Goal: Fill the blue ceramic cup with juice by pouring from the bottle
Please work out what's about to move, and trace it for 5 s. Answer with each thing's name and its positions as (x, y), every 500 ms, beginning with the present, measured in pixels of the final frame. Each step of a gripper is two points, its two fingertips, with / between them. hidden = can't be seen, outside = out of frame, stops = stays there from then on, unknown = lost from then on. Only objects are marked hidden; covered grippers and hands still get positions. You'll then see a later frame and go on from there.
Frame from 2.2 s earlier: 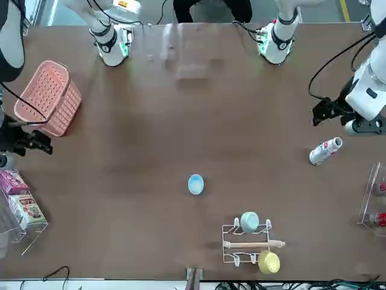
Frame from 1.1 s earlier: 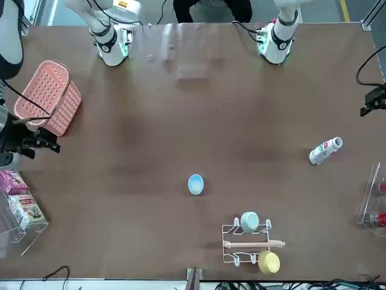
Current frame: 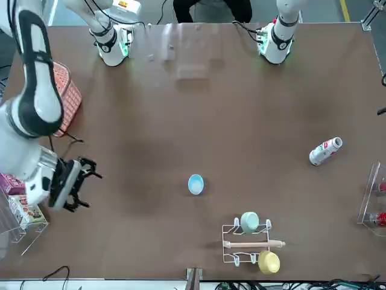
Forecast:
left gripper: (102, 178)/(89, 206) (128, 176)/(118, 203) (154, 175)/(147, 201) (176, 174)/(171, 199) (180, 175)/(175, 199) (184, 176)/(179, 199) (187, 176)/(181, 199) (189, 176)/(183, 200) (191, 177)/(185, 200) (192, 175)/(186, 198) (194, 172)/(189, 195)
right gripper: (378, 114)/(385, 130) (366, 119)/(372, 139) (354, 124)/(359, 147) (343, 129)/(347, 155) (337, 133)/(340, 158) (330, 137)/(333, 161) (325, 140)/(328, 164) (321, 141)/(323, 164) (317, 141)/(319, 164) (317, 143)/(319, 161) (316, 146)/(318, 163)

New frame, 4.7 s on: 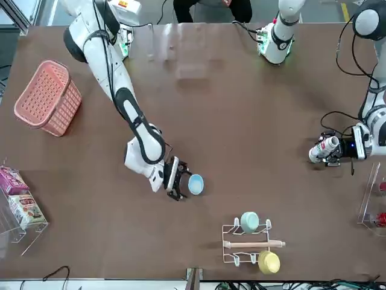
white juice bottle with pink label: (323, 150) (321, 153) (305, 161) (283, 171) (267, 179) (251, 186) (231, 186) (228, 188) (227, 187) stops
left gripper: (192, 175)/(187, 197) (195, 170)/(190, 193) (197, 168)/(192, 191) (198, 168)/(193, 191) (199, 169)/(194, 192) (200, 171)/(195, 193) stops
right gripper: (317, 144)/(319, 160) (315, 148)/(317, 165) (300, 155)/(300, 173) (280, 163)/(279, 182) (264, 171)/(263, 190) (247, 176)/(249, 198) (228, 177)/(231, 198) (224, 179)/(229, 199) (222, 178)/(228, 198) (221, 178)/(228, 197) (219, 178)/(227, 196)

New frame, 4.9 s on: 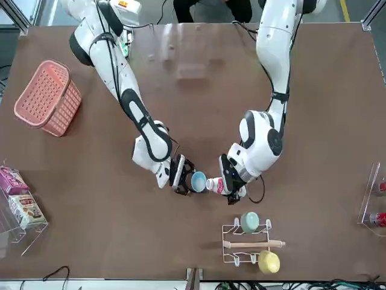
right gripper: (220, 178)/(227, 196) (218, 177)/(226, 196) (216, 177)/(226, 195) (216, 178)/(226, 195) (215, 179)/(227, 196) (214, 179)/(225, 195) (213, 179)/(225, 195) (211, 179)/(224, 195) (210, 179)/(224, 195) stops

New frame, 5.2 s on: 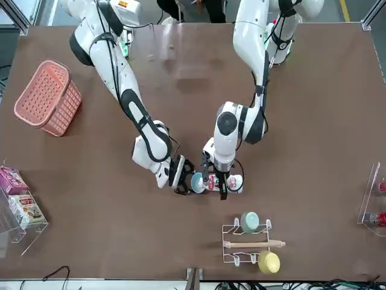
white juice bottle with pink label: (221, 183) (220, 183) (224, 182) (228, 182) (232, 182) (260, 176) (294, 169) (323, 158) (327, 147) (332, 139) (334, 136)
left gripper: (200, 174)/(196, 192) (200, 174)/(196, 193) (199, 174)/(195, 194) (198, 174)/(194, 195) (197, 174)/(193, 197) (188, 178)/(182, 202) (177, 184)/(169, 208) (160, 195)/(151, 220) (150, 202)/(141, 227) (153, 197)/(141, 224) (152, 197)/(139, 224)
right gripper: (207, 178)/(223, 195) (210, 179)/(223, 194) (215, 178)/(226, 194) (221, 176)/(231, 193) (227, 174)/(236, 193) (256, 167)/(263, 187) (291, 158)/(295, 180) (318, 149)/(320, 169) (323, 138)/(324, 156) (327, 131)/(328, 148) (329, 128)/(331, 144)

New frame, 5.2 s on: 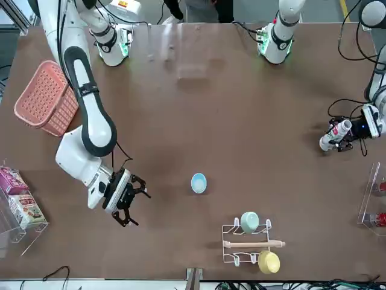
left gripper: (150, 198)/(138, 225) (144, 199)/(130, 225) (135, 196)/(116, 215) (117, 188)/(97, 200) (99, 180)/(77, 185) (76, 166)/(53, 169) (52, 136)/(27, 137) (43, 124)/(18, 123) (44, 121)/(19, 119) (46, 113)/(20, 112) (49, 105)/(22, 105)
right gripper: (329, 128)/(331, 144) (328, 131)/(329, 146) (326, 133)/(329, 150) (327, 133)/(331, 152) (328, 132)/(334, 154) (331, 128)/(338, 151) (335, 126)/(342, 149) (346, 123)/(352, 146) (352, 124)/(359, 149) (354, 129)/(363, 156) (356, 134)/(367, 164)

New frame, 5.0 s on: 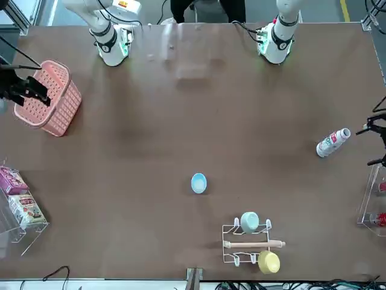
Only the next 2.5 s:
right gripper: (356, 134)/(367, 164) (328, 138)/(346, 163) (315, 140)/(338, 156) (321, 142)/(348, 154) (331, 136)/(360, 146) (332, 129)/(363, 137)

